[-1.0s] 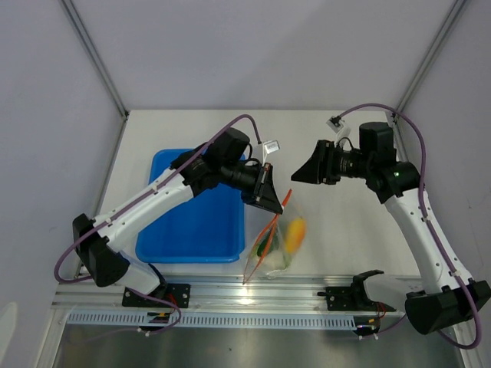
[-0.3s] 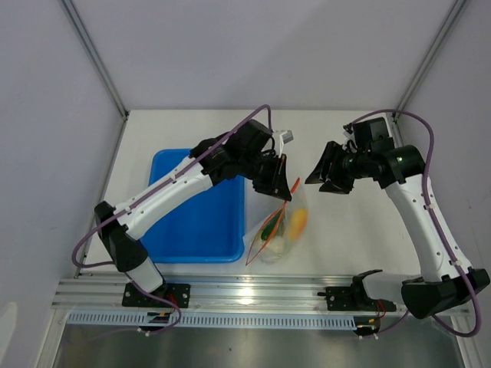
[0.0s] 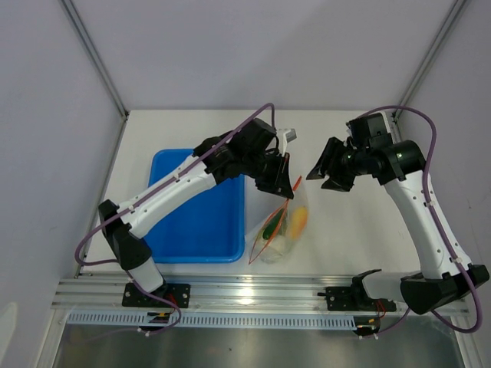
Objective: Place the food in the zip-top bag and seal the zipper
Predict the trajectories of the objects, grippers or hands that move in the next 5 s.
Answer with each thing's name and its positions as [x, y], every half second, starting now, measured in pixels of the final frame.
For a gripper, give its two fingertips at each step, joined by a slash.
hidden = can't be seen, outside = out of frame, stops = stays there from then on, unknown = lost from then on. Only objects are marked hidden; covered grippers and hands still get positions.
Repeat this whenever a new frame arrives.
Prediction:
clear zip-top bag with orange zipper and toy food: [279, 225] [280, 225] [280, 225] [281, 226] [281, 227] [282, 227] [287, 224] [291, 222] [294, 219] [296, 217] [299, 215]
robot's left gripper: [292, 196]/[292, 196] [293, 198]/[293, 198] [295, 197]/[295, 197] [296, 196]/[296, 196] [296, 197]/[296, 197] [296, 197]/[296, 197] [294, 199]/[295, 199] [294, 201]/[295, 201] [292, 205]/[292, 205] [282, 211]/[282, 211] [270, 219]/[270, 220]
robot's right gripper: [308, 177]/[321, 185] [304, 178]/[317, 186] [301, 177]/[314, 184] [299, 181]/[305, 185] [299, 183]/[299, 183] [302, 183]/[302, 183] [310, 180]/[310, 180] [321, 178]/[321, 178] [325, 176]/[325, 176] [330, 174]/[330, 174] [334, 173]/[334, 173]

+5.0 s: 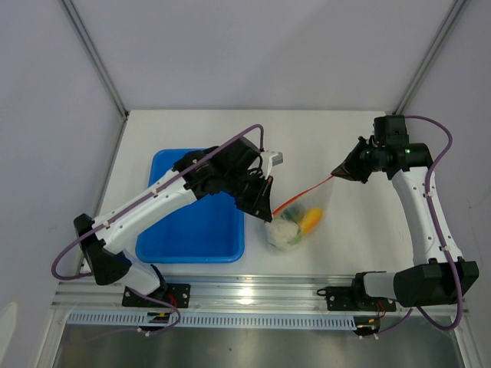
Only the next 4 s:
clear zip-top bag with orange zipper and toy food: [299, 215] [300, 215] [304, 211] [304, 195] [301, 176] [308, 174] stops
robot's left gripper: [270, 219]/[270, 219] [265, 223]/[265, 224] [256, 205]/[280, 216] [240, 196]/[265, 208] [228, 211]/[252, 223] [231, 210]/[254, 221] [228, 214]/[251, 216] [236, 195]/[254, 191] unknown
robot's right gripper: [334, 173]/[334, 173] [335, 173]/[335, 173] [335, 170]/[335, 170] [339, 159]/[339, 159] [339, 154]/[339, 154] [339, 161]/[339, 161] [334, 145]/[350, 158] [337, 146]/[361, 159] unknown

